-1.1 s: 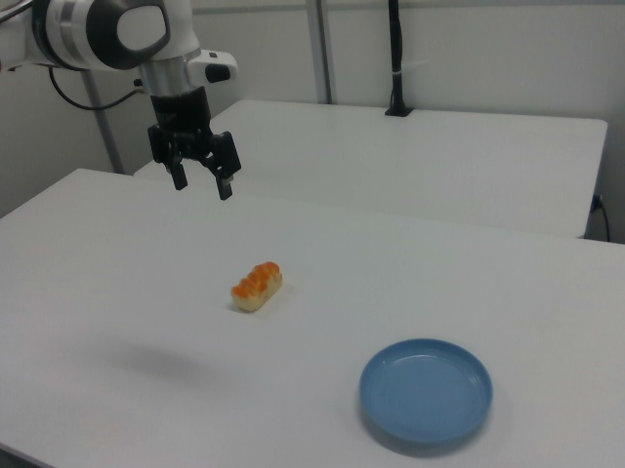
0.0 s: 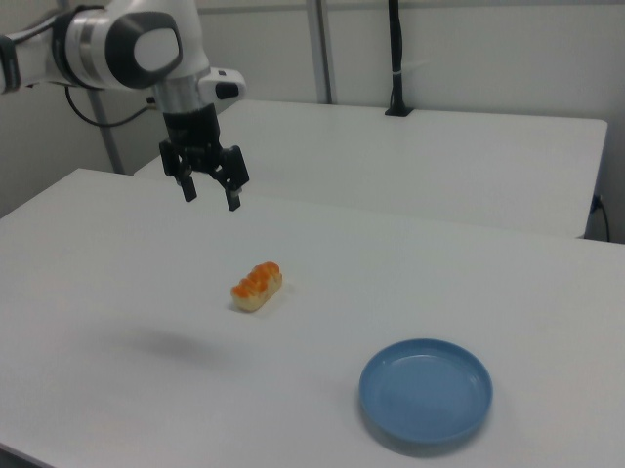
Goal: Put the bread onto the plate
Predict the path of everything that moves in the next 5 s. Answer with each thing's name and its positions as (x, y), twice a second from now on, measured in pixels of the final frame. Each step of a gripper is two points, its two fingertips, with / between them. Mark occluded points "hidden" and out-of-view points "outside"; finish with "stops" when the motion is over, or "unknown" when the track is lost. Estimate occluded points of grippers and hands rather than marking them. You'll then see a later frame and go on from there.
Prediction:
orange-topped bread loaf: (257, 286) (257, 286) (258, 286) (260, 287) (260, 287) (256, 286) (265, 286) (313, 298) (384, 330) (406, 354) (418, 368)
gripper: (234, 208)/(194, 200) (242, 238)/(208, 228) (258, 270)/(228, 260) (268, 285)/(238, 275) (266, 280)/(236, 269) (263, 291)/(235, 280) (258, 297)/(244, 292) (320, 296)/(303, 292) (401, 352)/(379, 348) (433, 386)/(403, 381) (432, 349)/(380, 341)

